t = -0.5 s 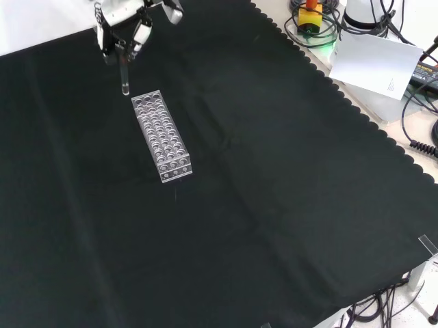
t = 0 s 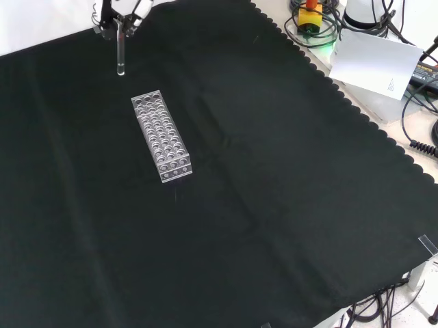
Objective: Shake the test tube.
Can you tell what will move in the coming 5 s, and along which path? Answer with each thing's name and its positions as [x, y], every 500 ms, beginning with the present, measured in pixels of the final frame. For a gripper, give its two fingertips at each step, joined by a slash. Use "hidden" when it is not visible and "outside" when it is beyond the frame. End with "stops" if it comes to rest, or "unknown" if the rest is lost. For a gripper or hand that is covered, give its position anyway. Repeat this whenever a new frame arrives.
clear glass test tube: [120, 49] [129, 62] [138, 75] [138, 67] [131, 45] [123, 21] [125, 35] [128, 63] [130, 80] [127, 69] [122, 47]
black and white robot gripper: [115, 35]/[126, 33] [124, 47]/[134, 44] [132, 59]/[143, 56] [132, 53]/[143, 50] [125, 34]/[136, 32] [117, 12]/[129, 10] [119, 23]/[131, 21] [121, 48]/[133, 45] [122, 62]/[135, 59] [119, 53]/[132, 50] [113, 34]/[126, 32]

